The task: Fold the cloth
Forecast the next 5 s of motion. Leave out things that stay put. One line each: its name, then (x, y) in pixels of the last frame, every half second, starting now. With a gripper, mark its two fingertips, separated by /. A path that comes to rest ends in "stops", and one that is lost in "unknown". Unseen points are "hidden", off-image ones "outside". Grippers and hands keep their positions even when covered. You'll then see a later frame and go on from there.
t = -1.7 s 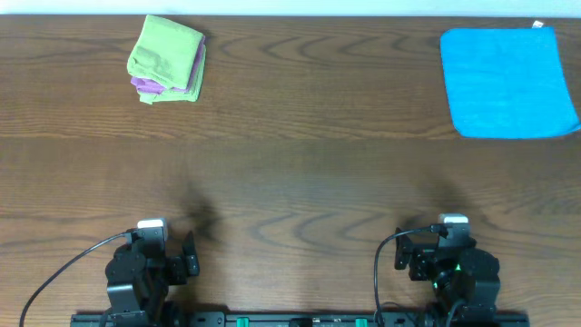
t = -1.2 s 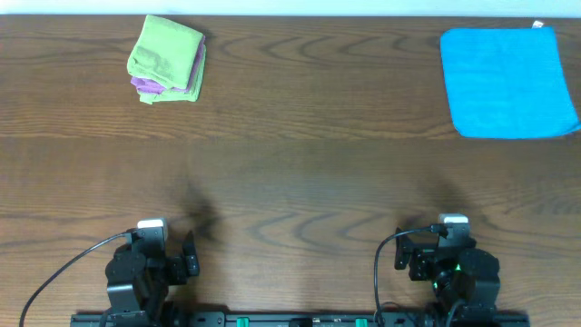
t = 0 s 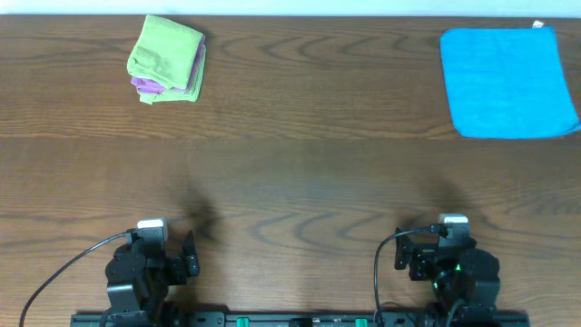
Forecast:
blue cloth: (507, 84) (507, 84) (507, 84) (507, 84) (507, 84) (507, 84) (507, 84) (507, 84) (507, 84) (506, 84) (482, 92)
robot's right gripper: (398, 231)/(442, 229) (408, 210)/(455, 213) (422, 115)/(471, 123) (431, 94)/(477, 102) (451, 78)/(496, 88) (452, 102)/(487, 112) (446, 111)/(476, 120) (443, 118)/(471, 126) (447, 120)/(470, 126) (461, 124)/(464, 125) (430, 126)/(430, 126)

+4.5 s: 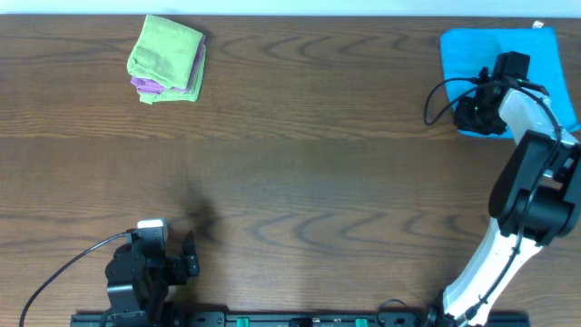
blue cloth: (507, 84) (483, 92) (406, 116) (342, 141) (313, 154) (309, 156) stops
robot's left gripper: (145, 237)/(190, 235) (145, 237)/(190, 235) (145, 237)/(190, 235) (145, 237)/(190, 235) (145, 237)/(190, 235) (145, 237)/(190, 235) (139, 238)/(185, 234) (152, 232)/(195, 229) (169, 219)/(209, 210) (199, 193)/(228, 171) (218, 191)/(241, 168)
robot's right gripper: (460, 124)/(465, 125) (435, 126)/(435, 126) (341, 142)/(341, 142) (280, 183)/(280, 183) (255, 207)/(261, 203) (236, 192)/(265, 165) (341, 140)/(381, 124) (380, 179)/(412, 170) (383, 190)/(418, 183) (383, 185)/(419, 183) (380, 183)/(413, 186)

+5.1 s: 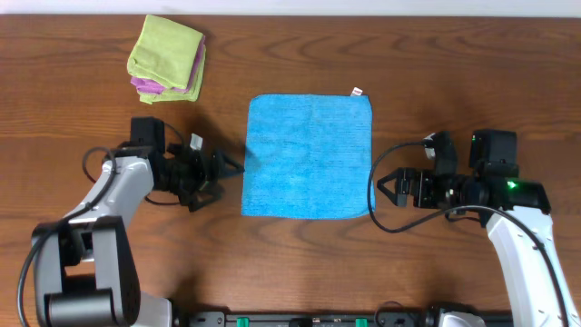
blue cloth: (309, 156) (309, 156) (309, 156) (309, 156) (309, 156) (309, 156) (309, 156) (309, 156) (309, 156) (309, 157) (309, 170)
robot's left gripper: (221, 193)/(243, 170) (229, 208)/(248, 184) (238, 208)/(254, 184) (254, 208)/(266, 195) (256, 205)/(257, 204) (258, 205)/(259, 205) (259, 205)/(259, 205) (259, 205)/(259, 205) (259, 206)/(260, 205) (261, 206)/(261, 205) (261, 218)/(261, 218)
robot's right gripper: (380, 183)/(413, 186) (379, 183)/(413, 187) (379, 182)/(412, 187) (379, 183)/(412, 188) (377, 185)/(409, 191) (372, 198)/(398, 211) (368, 197)/(388, 211) (354, 197)/(374, 209) (356, 199)/(373, 208) (360, 206)/(360, 206) (370, 215)/(370, 215)

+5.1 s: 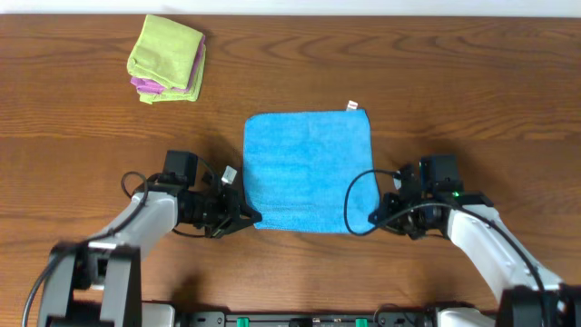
blue cloth: (310, 172) (311, 164) (311, 157) (310, 150) (310, 144) (310, 144) (310, 144) (330, 141) stops
robot's left gripper: (260, 219)/(261, 219) (257, 205)/(257, 205) (254, 169)/(254, 169) (254, 140)/(255, 140) (258, 139)/(258, 138) (257, 139)/(257, 138) (253, 138)/(254, 137) (238, 134)/(253, 122) (253, 111)/(259, 106) (283, 121)/(284, 120) (284, 139)/(285, 138)
robot's right gripper: (370, 218)/(370, 218) (373, 206)/(373, 206) (371, 180)/(371, 180) (368, 149)/(368, 149) (368, 137)/(368, 137) (367, 131)/(367, 131) (365, 136)/(365, 136) (358, 128)/(387, 133) (360, 123)/(396, 129) (378, 122)/(413, 135) (381, 126)/(413, 142)

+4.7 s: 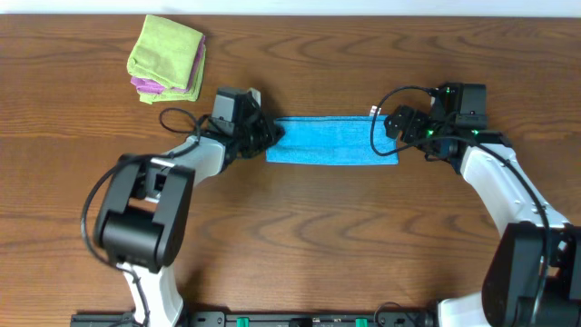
blue cloth: (331, 141) (331, 141) (331, 141) (322, 140) (314, 140) stops
robot's left gripper: (283, 133)/(284, 133) (284, 139)/(285, 138) (284, 139)/(287, 138) (257, 125)/(267, 116) (250, 135)/(261, 125) (243, 133)/(256, 125) (249, 129)/(262, 121) (249, 127)/(261, 119) (257, 127)/(267, 120) (267, 127)/(273, 122) (247, 127)/(253, 121)
robot's right gripper: (387, 120)/(421, 136) (376, 134)/(407, 150) (370, 129)/(397, 143) stops

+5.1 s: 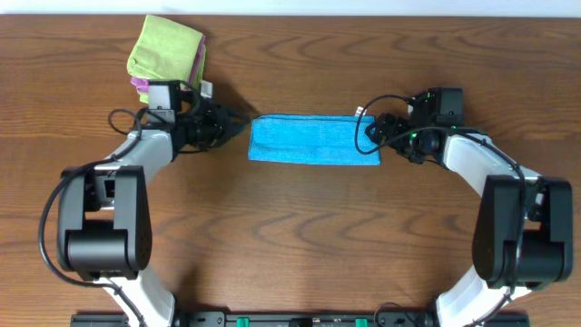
blue cloth: (314, 140) (314, 140) (314, 140) (314, 140) (314, 140) (313, 138) (312, 140) (310, 144) (307, 139) (301, 134) (292, 127)
robot's left gripper: (242, 125)/(248, 120) (259, 124)/(260, 124) (266, 131)/(266, 131) (261, 138)/(262, 138) stops
robot's right gripper: (367, 131)/(395, 145) (367, 130)/(395, 146) (366, 131)/(395, 146) (360, 131)/(390, 145) (352, 133)/(380, 144) (353, 128)/(372, 136) (357, 134)/(360, 135) (357, 145)/(357, 145) (347, 130)/(347, 130) (330, 114)/(330, 114) (307, 104)/(307, 104)

